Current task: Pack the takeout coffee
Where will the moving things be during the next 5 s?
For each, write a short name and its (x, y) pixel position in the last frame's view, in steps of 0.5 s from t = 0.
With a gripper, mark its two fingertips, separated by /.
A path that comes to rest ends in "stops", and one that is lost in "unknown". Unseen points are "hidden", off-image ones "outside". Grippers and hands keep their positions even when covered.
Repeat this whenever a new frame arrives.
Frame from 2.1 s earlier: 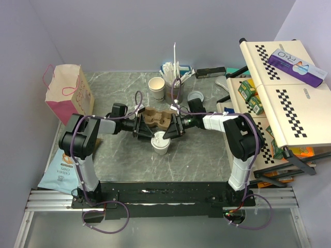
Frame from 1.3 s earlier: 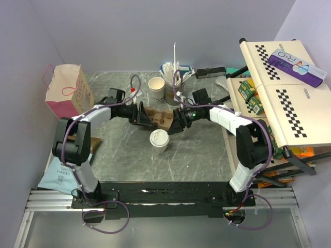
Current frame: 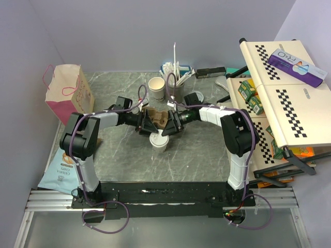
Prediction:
robot's left gripper: (155, 135)/(158, 132) (155, 137)/(157, 134) (155, 138)/(157, 134) (155, 137)/(157, 133) (152, 142)/(155, 138) (153, 142)/(154, 138) (153, 140)/(155, 138) (153, 140)/(155, 138) (153, 142)/(155, 139) (153, 133)/(157, 131) (145, 118)/(152, 122)
robot's right gripper: (162, 135)/(165, 136) (161, 137)/(164, 139) (161, 135)/(164, 138) (161, 137)/(164, 138) (161, 137)/(164, 139) (161, 139)/(163, 140) (161, 140)/(164, 141) (159, 145)/(163, 145) (159, 147)/(163, 145) (158, 141)/(163, 138) (164, 139)/(169, 132)

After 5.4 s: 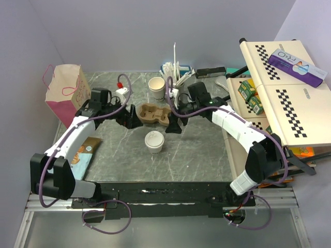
white lidded coffee cup: (155, 142) (155, 142) (155, 142) (156, 142) (160, 141) (165, 140) (169, 139) (173, 137) (183, 135) (196, 128) (206, 120)
robot's left gripper: (133, 117)/(143, 124) (122, 116)/(133, 121) (136, 143)/(142, 157) (145, 141)/(149, 155) (150, 142)/(153, 156) (153, 140)/(155, 154) (158, 139)/(160, 151) (161, 137)/(165, 150) (173, 139)/(178, 151) (189, 131)/(194, 142) (198, 124)/(204, 134)
robot's right gripper: (165, 131)/(170, 118) (152, 136)/(153, 120) (165, 110)/(175, 96) (181, 102)/(193, 90) (187, 103)/(200, 92) (190, 103)/(204, 92) (191, 102)/(205, 91) (192, 102)/(206, 91) (193, 105)/(206, 94) (197, 100)/(212, 91) (200, 99)/(215, 90)

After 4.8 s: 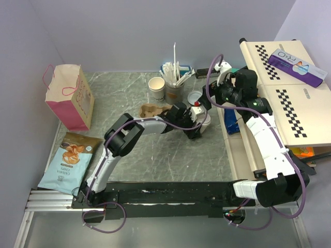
white lidded coffee cup: (202, 123) (209, 117) (206, 114) (205, 114) (204, 113) (204, 113) (204, 113) (204, 111) (199, 112) (189, 120) (182, 128)
robot's left gripper: (195, 126)/(201, 137) (194, 127)/(201, 138) (186, 134)/(191, 146) (156, 118)/(164, 131) (143, 120)/(152, 133) (139, 119)/(148, 130) (141, 117)/(150, 128) (145, 115)/(154, 125) (162, 105)/(168, 120) (173, 105)/(175, 116) (176, 109)/(173, 128)
robot's right gripper: (199, 99)/(214, 90) (200, 97)/(214, 89) (197, 102)/(213, 98) (191, 109)/(207, 111) (195, 113)/(210, 115) (195, 116)/(210, 118) (197, 119)/(210, 121) (197, 118)/(209, 118) (195, 123)/(205, 119) (188, 133)/(195, 122) (183, 139)/(187, 125)

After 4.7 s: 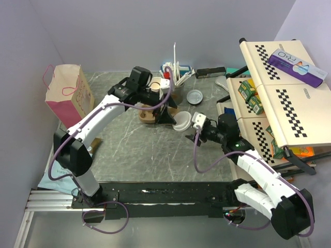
white lidded coffee cup: (184, 123) (180, 130) (180, 130) (179, 130) (179, 129) (179, 128) (178, 128) (177, 126) (157, 115) (135, 107) (124, 104)
robot's left gripper: (177, 108)/(176, 123) (174, 110)/(171, 130) (174, 116)/(171, 136) (176, 116)/(172, 136) (176, 116)/(172, 136) (176, 117)/(174, 136) (175, 117)/(174, 135) (174, 117)/(173, 133) (149, 106)/(150, 121) (127, 89)/(129, 102) (122, 92)/(124, 105)
robot's right gripper: (186, 135)/(191, 122) (183, 140)/(187, 126) (182, 141)/(186, 127) (182, 141)/(185, 127) (182, 140)/(186, 126) (182, 140)/(186, 126) (181, 140)/(185, 126) (180, 140)/(185, 124) (187, 138)/(193, 120) (188, 139)/(196, 122) (189, 140)/(198, 124)

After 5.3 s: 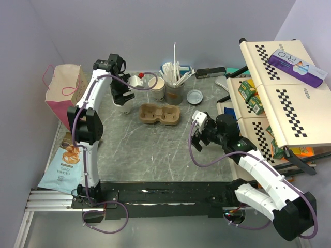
brown pulp cup carrier: (159, 114) (159, 114) (159, 114) (159, 114) (165, 116) (188, 125) (202, 126) stops
brown pulp cup carrier: (159, 115) (159, 115) (159, 115) (159, 115) (165, 117) (188, 126) (202, 127) stops
robot's left gripper: (121, 92)/(123, 105) (122, 89)/(126, 103) (117, 74)/(127, 90) (114, 95)/(127, 108) (113, 93)/(127, 106) (117, 92)/(130, 105) (123, 89)/(134, 102) (124, 87)/(135, 100) (124, 88)/(135, 101) stops
robot's right gripper: (188, 140)/(198, 125) (187, 139)/(196, 124) (173, 117)/(176, 101) (171, 126)/(169, 112) (172, 126)/(173, 121) (190, 140)/(193, 137) (189, 134)/(201, 126) (197, 121)/(206, 117) (198, 123)/(205, 119) stops

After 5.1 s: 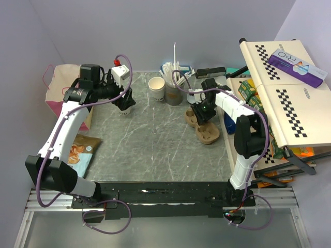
brown pulp cup carrier: (202, 126) (202, 126) (203, 120) (185, 121) (179, 125) stops
robot's left gripper: (124, 90)/(136, 102) (124, 89)/(135, 102) (124, 90)/(135, 102) (121, 89)/(134, 101) (106, 89)/(122, 100) (73, 79)/(93, 86) (24, 64)/(50, 66) (31, 77)/(52, 76) (41, 77)/(59, 76) (34, 80)/(56, 79) (43, 90)/(58, 88)
robot's right gripper: (200, 124)/(205, 121) (202, 124)/(204, 122) (209, 116)/(212, 114) (178, 123)/(181, 120) (177, 125)/(180, 122) (177, 127)/(182, 122) (173, 125)/(183, 114) (167, 124)/(175, 113) (169, 124)/(177, 115) stops

